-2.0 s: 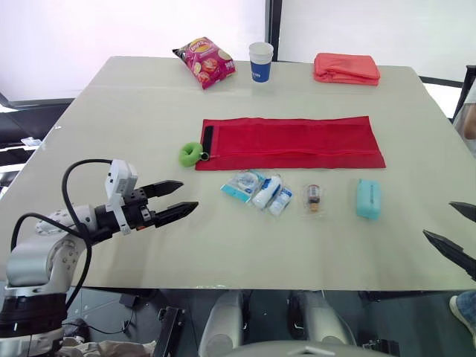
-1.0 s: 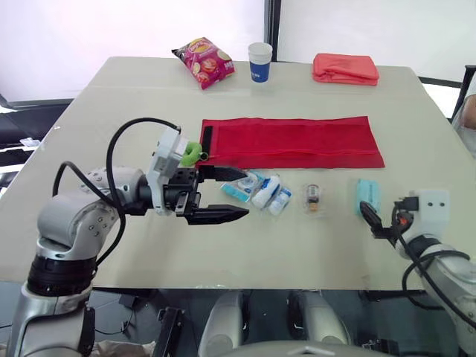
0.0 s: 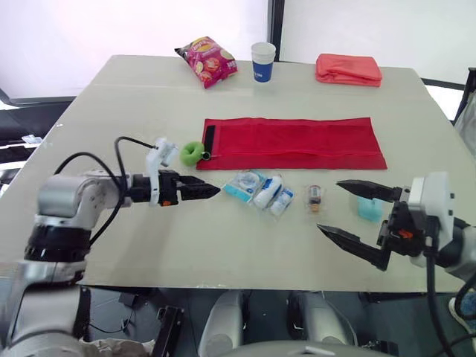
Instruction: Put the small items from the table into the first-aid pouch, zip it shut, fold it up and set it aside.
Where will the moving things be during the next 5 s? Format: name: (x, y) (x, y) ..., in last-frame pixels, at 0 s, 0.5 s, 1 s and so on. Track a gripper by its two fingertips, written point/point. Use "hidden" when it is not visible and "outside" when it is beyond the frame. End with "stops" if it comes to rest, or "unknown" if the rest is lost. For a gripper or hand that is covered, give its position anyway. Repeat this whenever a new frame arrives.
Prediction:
clear and blue tape packet: (243, 185) (249, 186) (247, 185) (238, 177) (247, 172) (256, 167) (261, 168) (265, 170) (269, 172) (283, 172) (296, 172)
white bandage roll with dark blue label: (266, 191) (272, 193) (277, 196) stops
small white bandage roll with light blue label: (280, 202) (285, 203) (294, 206) (292, 205) (292, 205) (292, 205) (292, 205) (292, 205) (292, 205) (293, 206) (295, 206)
left gripper: (208, 184)/(221, 190) (242, 185)/(248, 183) (239, 181)/(241, 180) (230, 173)/(232, 171) (237, 168)/(239, 166) (243, 163)/(246, 160) (246, 165)/(249, 161) (247, 168)/(251, 164) (248, 171)/(253, 167) (239, 165)/(246, 164) (230, 159)/(239, 160)
right gripper: (316, 225)/(336, 183) (332, 229)/(354, 185) (328, 226)/(350, 184) (312, 216)/(329, 181) (296, 195)/(305, 173) (281, 174)/(281, 166) (279, 172)/(278, 167) (281, 175)/(279, 171) (283, 178)/(280, 174) (294, 177)/(293, 174) (305, 176)/(306, 174)

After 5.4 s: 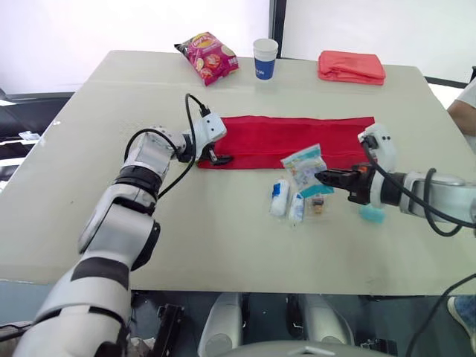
clear and blue tape packet: (307, 172) (295, 169) (290, 175) (286, 180) (278, 181) (266, 183) (253, 185) (251, 182) (249, 180) (248, 177) (240, 169)
white bandage roll with dark blue label: (279, 197) (279, 197) (279, 197) (279, 197) (279, 198) (278, 200) (277, 202) (271, 202) (266, 201) (260, 200) (256, 196)
small white bandage roll with light blue label: (297, 207) (297, 207) (297, 207) (297, 207) (296, 207) (295, 207) (294, 208) (293, 208) (292, 208) (291, 208) (287, 208)
small corked vial in clear wrapper: (318, 200) (318, 200) (318, 200) (318, 200) (318, 200) hidden hidden hidden hidden (307, 198) hidden
teal soft packet: (373, 202) (373, 202) (373, 202) (373, 202) (373, 202) hidden hidden hidden hidden hidden (361, 195)
left gripper: (223, 155)/(234, 158) (233, 149)/(234, 150) (230, 148)/(237, 150) (231, 147)/(239, 149) (239, 151)/(241, 152) (246, 159)/(248, 161) (253, 168)/(255, 170) (250, 169)/(253, 171) (248, 171)/(250, 172) (245, 172)/(248, 173) (243, 167)/(245, 169)
right gripper: (315, 176)/(316, 173) (302, 173)/(303, 170) (297, 180)/(298, 177) (293, 184)/(294, 181) (285, 184)/(287, 182) (271, 185)/(273, 182) (257, 186)/(259, 183) (256, 184)/(258, 181) (254, 183)/(256, 180) (252, 181)/(255, 178) (238, 177)/(241, 171)

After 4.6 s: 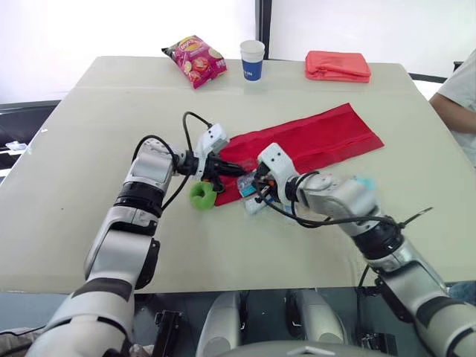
red first-aid pouch with green ring pull: (289, 150) (284, 150) (276, 152) (275, 149) (275, 146) (276, 145) (274, 148) (265, 157) (265, 157) (265, 158) (269, 159)
clear and blue tape packet: (247, 178) (238, 167) (227, 158) (224, 150) (221, 143) hidden hidden hidden hidden hidden hidden
white bandage roll with dark blue label: (260, 200) (254, 195) (261, 197) (263, 197) (265, 197) (266, 197) (266, 197) (266, 196) (267, 192) (269, 188) (279, 179)
small white bandage roll with light blue label: (291, 208) (286, 208) (291, 208) (292, 208) (294, 208) (295, 208) (295, 208) (294, 208) (292, 208) (291, 208) (281, 206)
left gripper: (245, 172)/(248, 173) (242, 166)/(245, 168) (226, 164)/(228, 167) (238, 156)/(244, 165) (249, 148)/(260, 163) (258, 147)/(268, 155) (262, 151)/(263, 153) (256, 161)/(258, 164) (257, 161)/(259, 163) (258, 161)/(261, 163) (265, 161)/(267, 163)
right gripper: (251, 184)/(254, 178) (235, 175)/(238, 170) (284, 196)/(300, 160) (327, 192)/(348, 154) (371, 187)/(396, 149) (372, 185)/(399, 147) (359, 195)/(383, 157) (316, 215)/(332, 180) (298, 206)/(312, 181) (280, 197)/(293, 182) (282, 188)/(292, 180)

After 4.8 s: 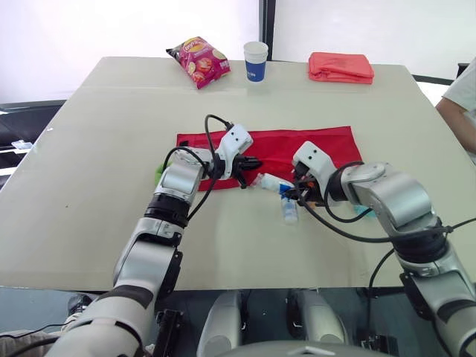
red first-aid pouch with green ring pull: (267, 158) (273, 160) (274, 161) stops
white bandage roll with dark blue label: (277, 185) (283, 169) (283, 168) (277, 162) (270, 156) stops
small white bandage roll with light blue label: (289, 208) (269, 202) (269, 206) stops
left gripper: (261, 162)/(263, 164) (270, 160)/(272, 161) (271, 161)/(274, 162) stops
right gripper: (282, 194)/(292, 185) (283, 178)/(292, 171) (284, 180)/(293, 172) (282, 174)/(288, 168) (273, 168)/(277, 164) (280, 174)/(288, 164) (297, 187)/(313, 167) (290, 192)/(311, 170) (275, 176)/(284, 167) (280, 173)/(284, 167) (281, 199)/(289, 180)

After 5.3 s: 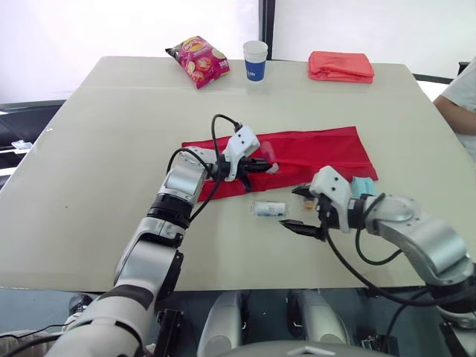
red first-aid pouch with green ring pull: (275, 164) (274, 164) (275, 165) (275, 166) (274, 167) (274, 167) (270, 167) (246, 166) stops
clear and blue tape packet: hidden hidden hidden (219, 171) (220, 173) (222, 174) (215, 174) (186, 171) (182, 167) hidden hidden
white bandage roll with dark blue label: (269, 156) (269, 156) (269, 156) (267, 156) (266, 155) (267, 155) (262, 155) (237, 155) (234, 152) (235, 152) (238, 153)
small white bandage roll with light blue label: (269, 209) (269, 210) (284, 187) (286, 168) (281, 160) (281, 155) (277, 150) (254, 153) (251, 151) (252, 151) (255, 153)
left gripper: (271, 165)/(273, 167) (269, 165)/(271, 167) (270, 165)/(273, 166) (273, 166)/(275, 167) (273, 167)/(275, 169) (273, 167)/(276, 168) (266, 166)/(268, 169) (234, 165)/(239, 173) (240, 156)/(248, 169) (251, 160)/(259, 170) (259, 163)/(261, 165)
right gripper: (279, 222)/(292, 191) (269, 218)/(274, 201) (285, 195)/(292, 186) (284, 178)/(290, 171) (279, 173)/(290, 165) (282, 170)/(293, 164) (298, 174)/(306, 164) (355, 211)/(374, 175) (376, 210)/(396, 169) (357, 201)/(376, 163) (304, 201)/(329, 184)

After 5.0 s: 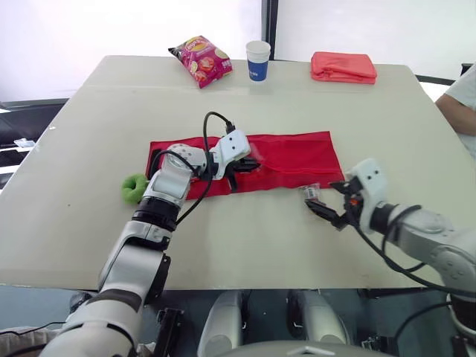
red first-aid pouch with green ring pull: (245, 166) (250, 167) (258, 170) (263, 170) (266, 167) (270, 168) (275, 172) (276, 174) (277, 174) stops
clear and blue tape packet: hidden hidden (204, 173) hidden hidden hidden (221, 184) stops
white bandage roll with dark blue label: (238, 153) (244, 155) (252, 156) (257, 156) (260, 154) (264, 156) (267, 161) (268, 162) stops
small white bandage roll with light blue label: (255, 153) (260, 154) (267, 156) (271, 155) (274, 152) (277, 152) (281, 156) (282, 157) stops
small corked vial in clear wrapper: (310, 198) (313, 197) (295, 187) (284, 180) (287, 177) (288, 174) (290, 179) (291, 182) (292, 183) (290, 181) (290, 175)
left gripper: (259, 163)/(261, 165) (266, 164)/(268, 165) (274, 163)/(276, 164) (273, 163)/(276, 168) (266, 164)/(271, 175) (263, 172)/(266, 176) (269, 179)/(272, 181) stops
right gripper: (304, 201)/(329, 184) (305, 206)/(320, 197) (293, 194)/(301, 189) (281, 184)/(287, 180) (282, 178)/(286, 173) (282, 175)/(286, 171) (285, 180)/(289, 176) (291, 186)/(295, 182) (298, 192)/(302, 189) (291, 185)/(295, 182) (287, 178)/(292, 176)

